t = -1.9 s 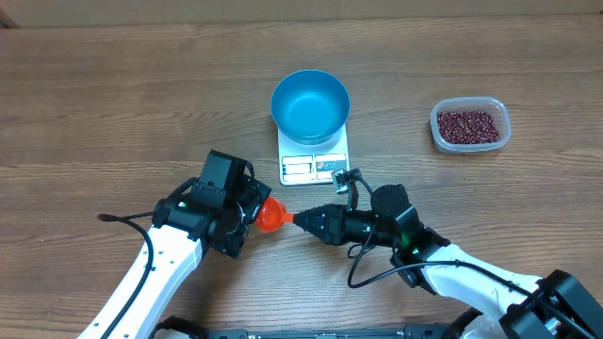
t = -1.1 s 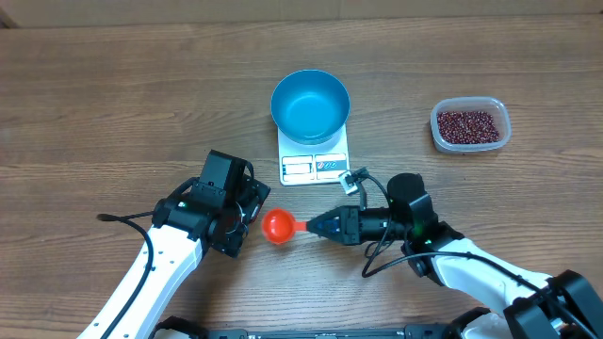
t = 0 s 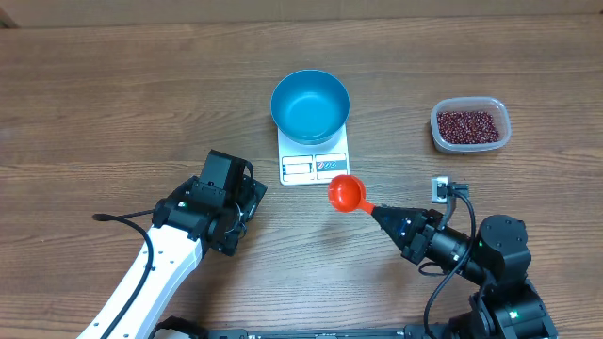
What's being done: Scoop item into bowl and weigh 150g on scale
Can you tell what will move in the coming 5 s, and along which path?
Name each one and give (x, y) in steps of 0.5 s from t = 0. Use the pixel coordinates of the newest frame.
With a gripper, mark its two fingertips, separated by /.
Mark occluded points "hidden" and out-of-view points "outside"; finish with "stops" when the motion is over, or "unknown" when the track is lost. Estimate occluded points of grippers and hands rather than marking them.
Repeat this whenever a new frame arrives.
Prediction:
orange measuring scoop: (351, 196) (388, 180) (422, 166) (430, 166) (436, 167) stops
robot's left gripper: (234, 233)/(255, 191) (241, 223)/(253, 201) (266, 187)/(266, 187) (320, 177)/(320, 177) (320, 180)/(320, 180) (331, 178)/(331, 179) (329, 175)/(329, 175) (316, 167)/(316, 167) (324, 169)/(324, 169) (325, 164)/(325, 164) (325, 164)/(325, 164)
robot's right gripper: (375, 211)/(375, 211) (402, 203)/(402, 203) (436, 188)/(436, 188) (440, 187)/(440, 187) (447, 190)/(447, 190) stops

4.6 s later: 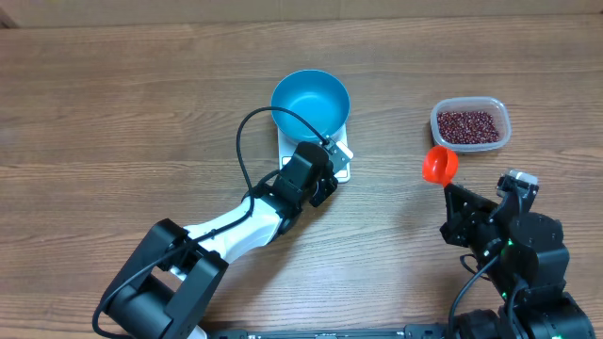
orange measuring scoop: (441, 169) (440, 169) (439, 169) (438, 169) (438, 169) (438, 169) (439, 169) (439, 169) (439, 169) (436, 170) (423, 180)
robot's left gripper: (325, 164)/(325, 164) (325, 165)/(325, 165) (324, 164)/(324, 164) (326, 165)/(326, 165) (325, 165)/(325, 165) (324, 165)/(324, 165) (323, 164)/(323, 164) (319, 162)/(319, 163) (322, 170)/(322, 170) (312, 166)/(326, 177) (278, 171)/(320, 203)
robot's right gripper: (450, 190)/(450, 190) (447, 189)/(447, 189) (447, 189)/(447, 189) (447, 189)/(447, 189) (447, 189)/(447, 189) (447, 189)/(447, 189) (448, 189)/(448, 189) (448, 189)/(448, 189) (448, 189)/(448, 189) (447, 189)/(447, 189) (431, 195)/(431, 195)

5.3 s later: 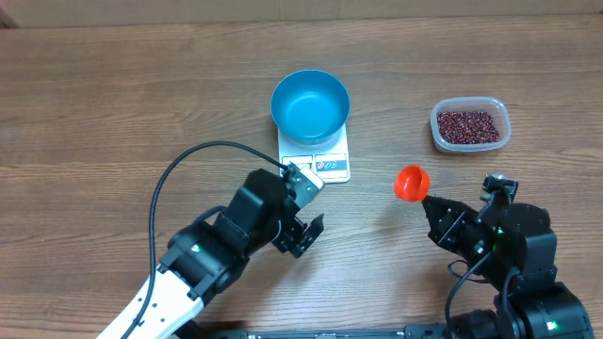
orange measuring scoop: (415, 186) (417, 182) (414, 178) (406, 177) (399, 179) (399, 182) (399, 189) (399, 190) (401, 190) (402, 189) (403, 186)
robot's left gripper: (281, 182)/(319, 217) (258, 181)/(290, 226) (254, 184)/(288, 226) (234, 173)/(271, 210) (244, 157)/(278, 194) stops
robot's right gripper: (427, 203)/(427, 203) (429, 202)/(429, 202) (425, 193)/(425, 193) (416, 189)/(416, 189) (412, 192)/(412, 192) (412, 194)/(412, 194) (412, 202)/(412, 202) (412, 202)/(412, 202) (412, 202)/(412, 202) (412, 202)/(412, 202) (418, 197)/(418, 197)

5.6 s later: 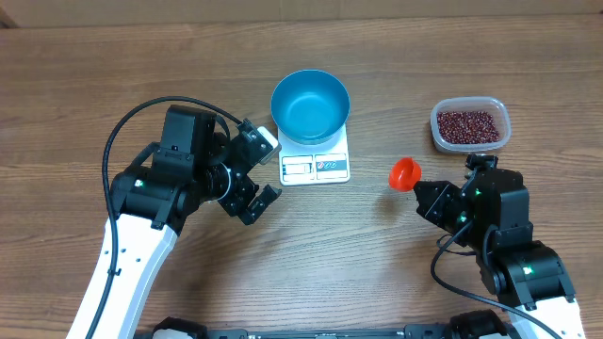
orange measuring scoop: (407, 176) (406, 170) (410, 171) (417, 170) (429, 166) (440, 163) (440, 162) (439, 161) hidden hidden hidden
robot's right gripper: (419, 190)/(419, 190) (418, 183)/(418, 183) (417, 189)/(417, 189) (434, 189)/(434, 189) (452, 182)/(452, 182) (450, 177)/(450, 177) (449, 179)/(449, 179) (449, 174)/(449, 174) (443, 172)/(443, 172) (454, 147)/(454, 147) (493, 121)/(493, 121)

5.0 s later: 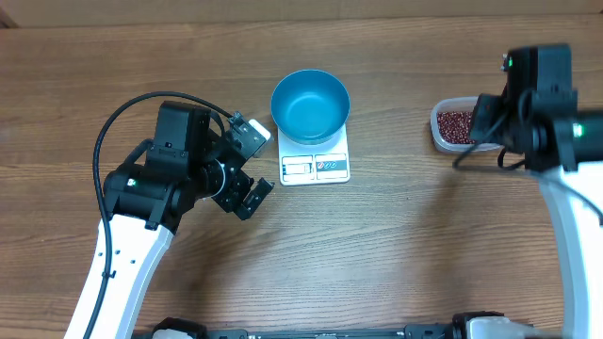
orange measuring scoop: hidden hidden (490, 126) (486, 132) (478, 133) (472, 129) (468, 130) (471, 130) (473, 130) (476, 130) (483, 132)
robot's right gripper: (493, 121)/(493, 121) (489, 117)/(489, 117) (490, 118)/(490, 118) (473, 126)/(473, 126) (472, 130)/(472, 130) (477, 129)/(477, 129) (472, 129)/(472, 129) (481, 131)/(481, 131) (484, 136)/(484, 136) (487, 139)/(487, 139) (496, 143)/(496, 143)

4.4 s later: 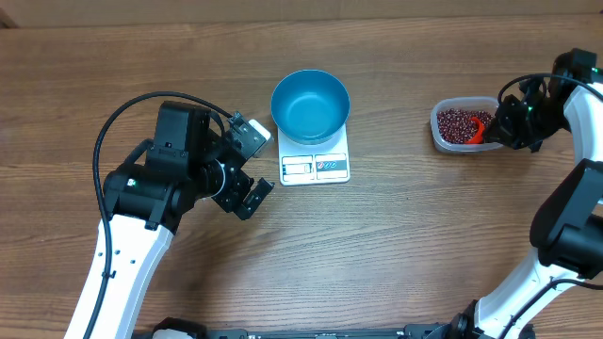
orange measuring scoop: (475, 130) (482, 132) (484, 131) (483, 131) (484, 129) (489, 128) (495, 127) (491, 118) (468, 106) (405, 99) (360, 100)
robot's right gripper: (486, 139)/(486, 139) (494, 143)/(494, 143) (496, 143)/(496, 143) (494, 142)/(494, 142) (492, 142)/(492, 142) (498, 140)/(498, 140) (508, 138)/(508, 138) (505, 133)/(505, 133) (481, 121)/(481, 121) (422, 114)/(422, 114) (381, 115)/(381, 115)

